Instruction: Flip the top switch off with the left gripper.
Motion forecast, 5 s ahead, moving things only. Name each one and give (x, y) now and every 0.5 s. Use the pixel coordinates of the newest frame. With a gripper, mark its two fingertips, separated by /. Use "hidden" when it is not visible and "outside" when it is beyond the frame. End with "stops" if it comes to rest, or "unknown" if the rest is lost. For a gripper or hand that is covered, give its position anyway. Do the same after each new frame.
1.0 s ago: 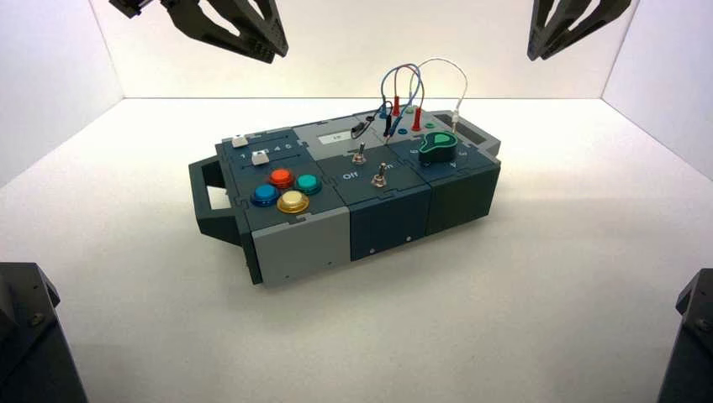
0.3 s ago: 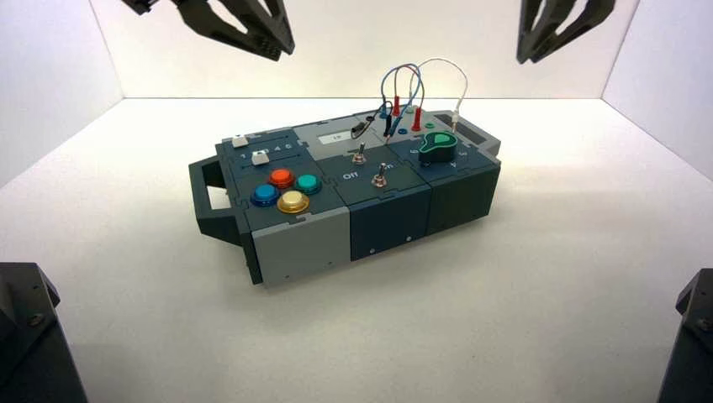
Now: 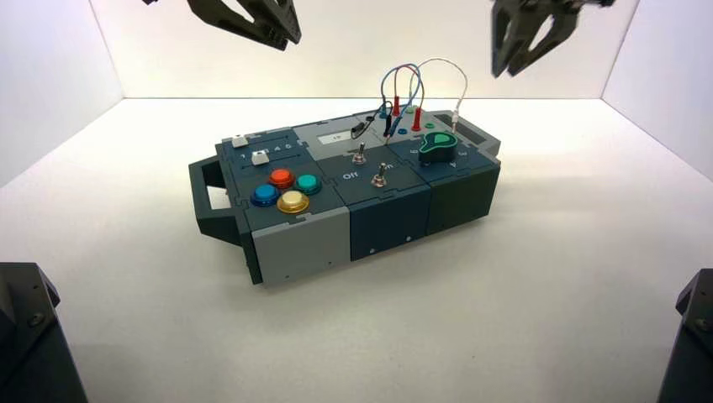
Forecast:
robot's left gripper: (263, 42)/(303, 25) (261, 45)/(301, 28) (267, 35)/(307, 16) (315, 83)/(315, 83) (350, 105)/(350, 105) (368, 126)/(369, 126) (375, 144)/(375, 144) (378, 154)/(378, 154) (371, 155)/(371, 155) (361, 151)/(362, 151) (358, 151)/(358, 151)
robot's right gripper: (488, 70)/(526, 70) (460, 118)/(497, 116) (458, 135)/(495, 131) (464, 141)/(488, 138) (471, 148)/(495, 145) stops

